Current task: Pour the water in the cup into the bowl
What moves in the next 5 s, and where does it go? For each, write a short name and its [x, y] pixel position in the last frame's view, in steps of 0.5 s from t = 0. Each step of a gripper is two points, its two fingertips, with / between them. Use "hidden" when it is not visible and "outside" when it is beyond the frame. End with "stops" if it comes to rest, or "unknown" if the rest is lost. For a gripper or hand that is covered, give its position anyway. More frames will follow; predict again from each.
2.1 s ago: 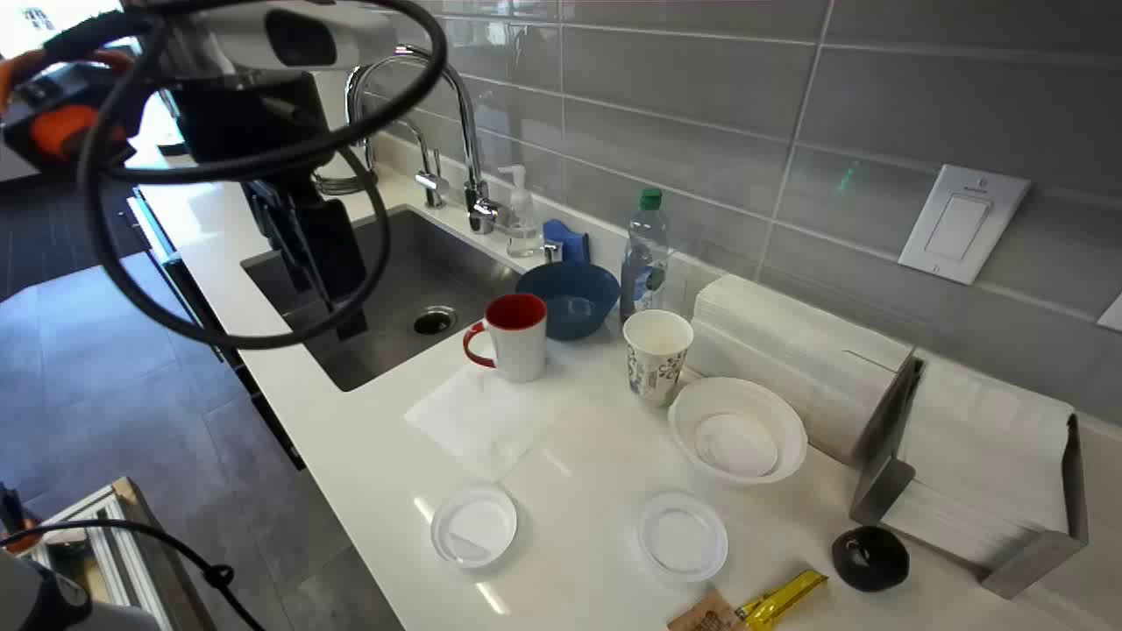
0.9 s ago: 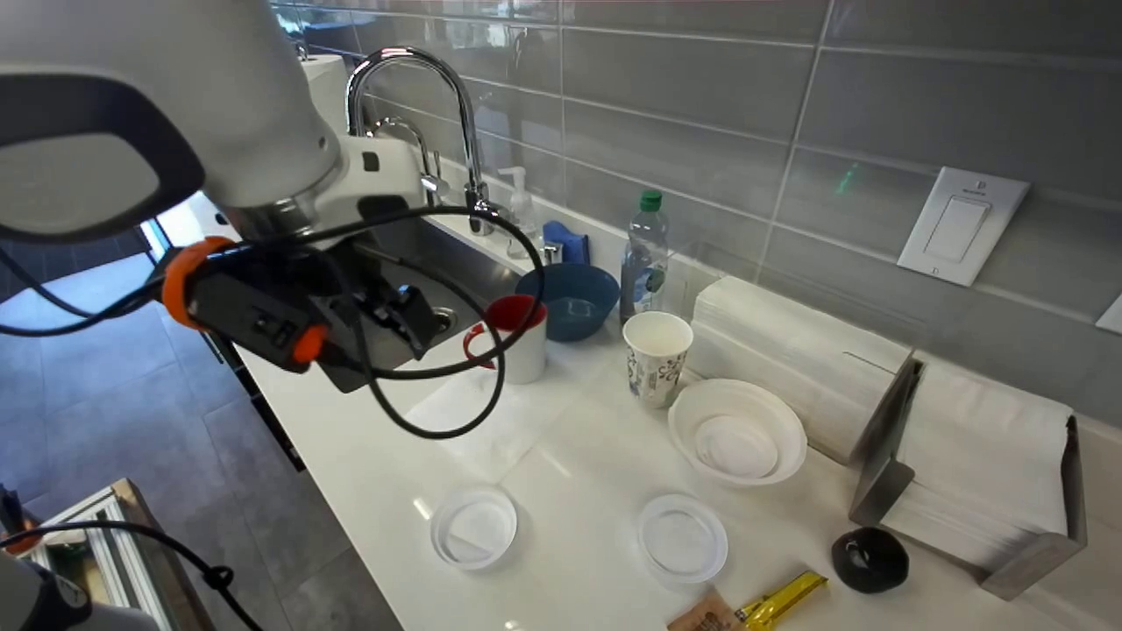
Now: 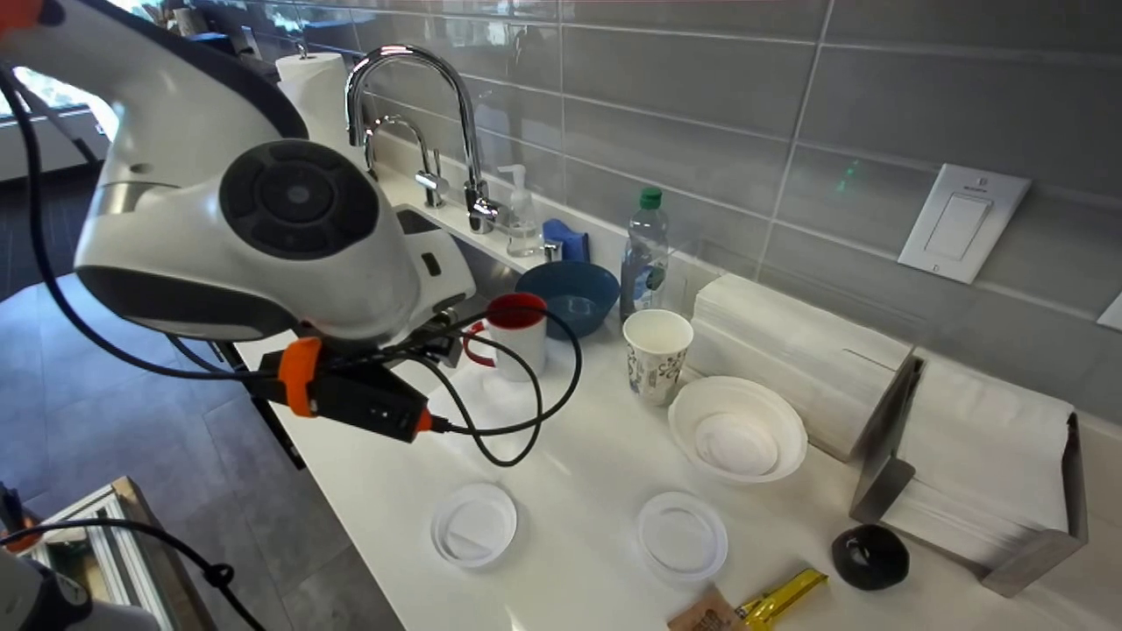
gripper: [433, 360]/[366, 337] [439, 353]/[373, 331] [449, 361]/[385, 340] [455, 362]/[391, 346] [462, 367]/[398, 356] [463, 366]/[399, 355] [462, 365]/[398, 354] [453, 355]/[390, 344] [460, 361]/[397, 350] [472, 354]/[409, 344] [471, 344]/[410, 336]

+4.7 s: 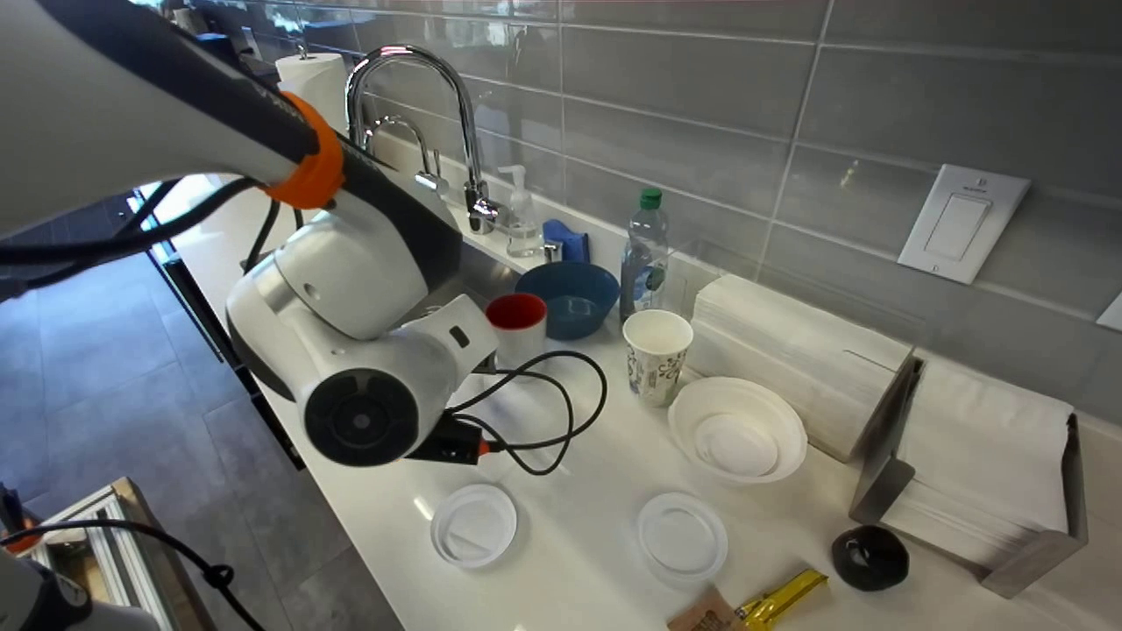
gripper: [471, 347]/[408, 338] [471, 345]/[410, 338] [474, 341]/[414, 336] [471, 339]/[437, 336] [468, 338]/[452, 337] [465, 340]/[458, 339] [478, 341]/[470, 342] [476, 334]/[468, 334] [448, 321]/[439, 321] [436, 334]/[426, 335] [427, 306]/[416, 309]

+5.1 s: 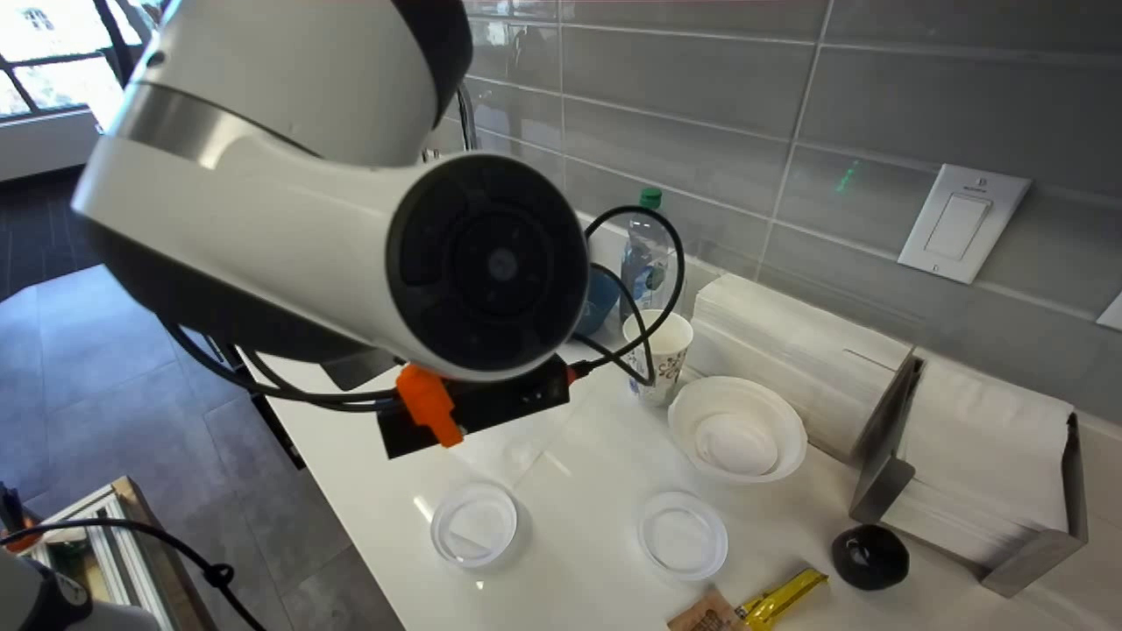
white mug with red handle: hidden hidden hidden hidden hidden [582, 282] [586, 282] [591, 274] [596, 270] [603, 263] [610, 253]
gripper: [426, 303]/[415, 305] [425, 311]/[415, 313] [452, 286]/[443, 288] [502, 296]/[494, 299] [536, 316]/[528, 319] [543, 311]/[536, 315] [551, 318]/[545, 322] [560, 303]/[554, 308] [570, 303]/[564, 308] [581, 300]/[575, 305] [597, 289]/[592, 295]

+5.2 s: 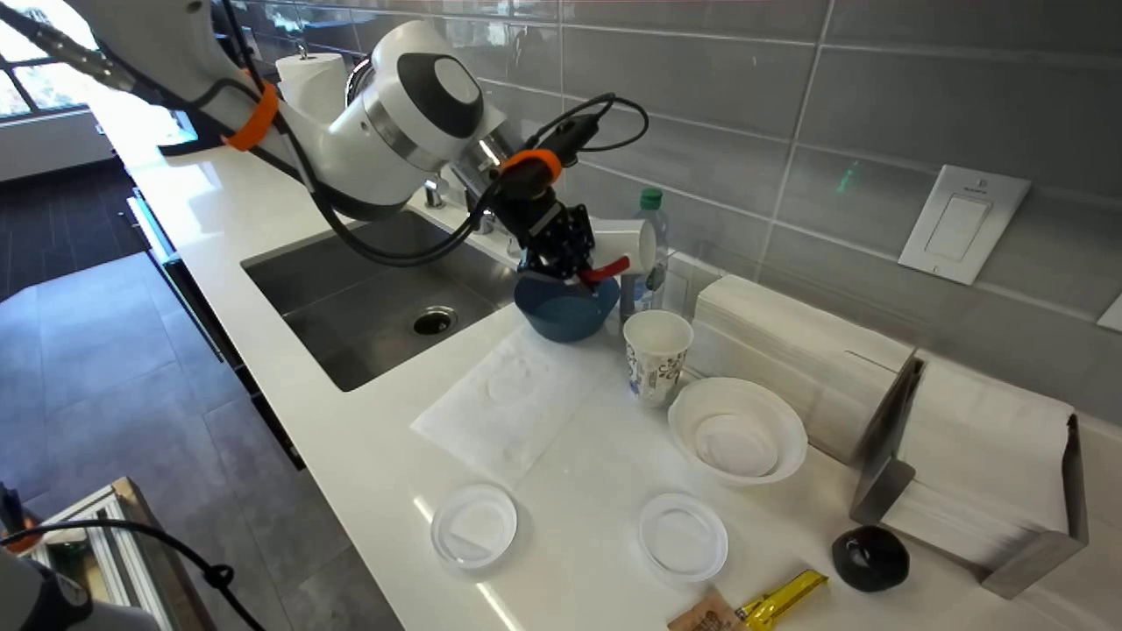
white mug with red handle: [612, 249] [612, 254] [606, 265] [603, 260] [593, 237] stops
gripper: [596, 287]/[592, 292] [596, 293]/[591, 298] [591, 302]/[586, 307] [582, 300]/[577, 305] [572, 268]/[567, 274] [568, 262]/[563, 268] [568, 262]/[563, 268] [568, 262]/[563, 268] [568, 262]/[563, 268] [567, 266]/[562, 272] [560, 268]/[556, 274]

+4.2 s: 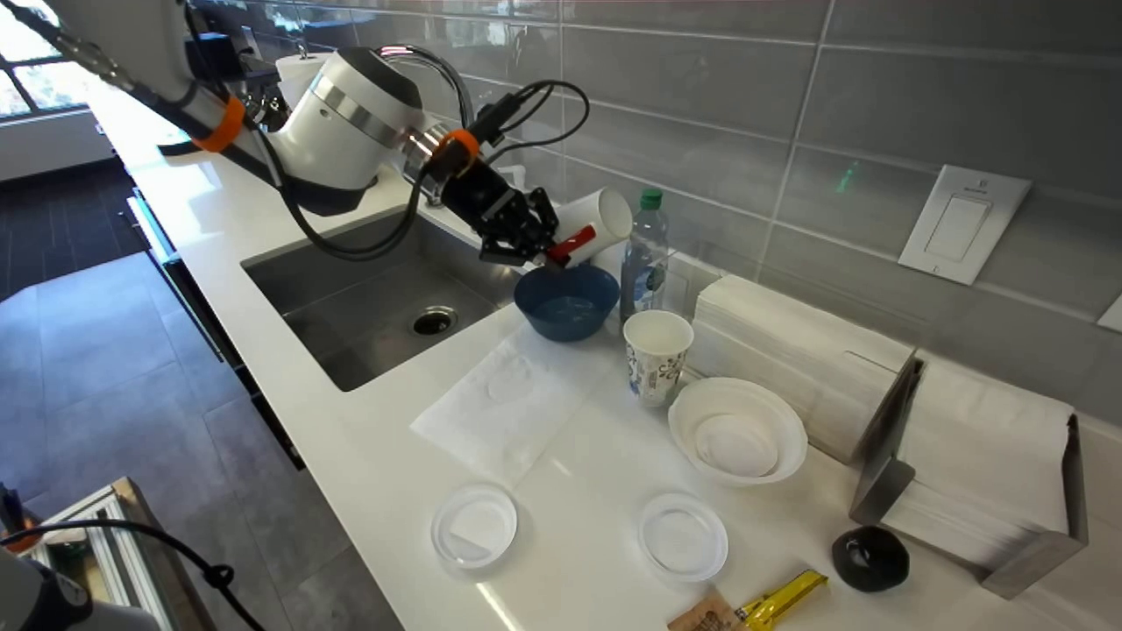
white mug with red handle: [587, 228] [586, 230] [585, 233] [584, 235] [584, 235] [571, 238] [567, 253] [557, 274] [538, 291] [518, 298] [505, 318]
gripper: [568, 262]/[563, 268] [564, 269]/[559, 275] [562, 266]/[558, 272] [564, 268]/[559, 274] [566, 269]/[561, 275] [545, 276]/[540, 282] [529, 298]/[522, 305] [525, 320]/[517, 326] [499, 330]/[492, 336] [475, 333]/[468, 338] [476, 329]/[468, 334]

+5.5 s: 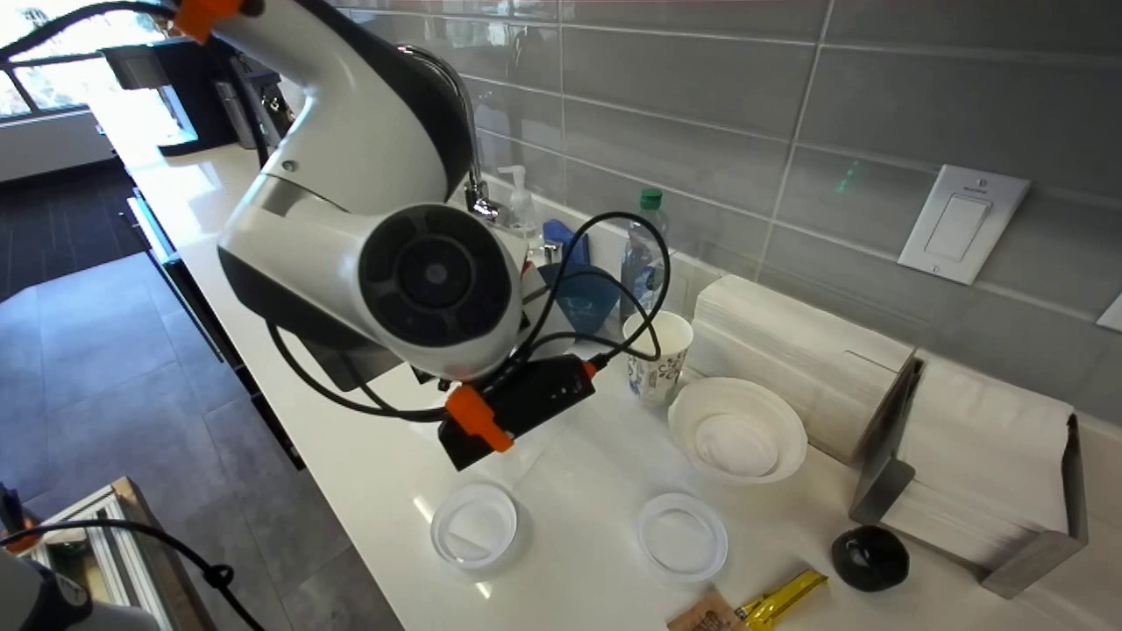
gripper: [478, 351]/[469, 355] [481, 351]/[473, 355] [447, 348]/[438, 352] [428, 349]/[419, 352] [439, 364]/[431, 367] [450, 370]/[442, 373] [462, 364]/[439, 374] [475, 357]/[420, 381] [471, 367]/[411, 390] [469, 370]/[405, 385] [455, 362]/[380, 366]

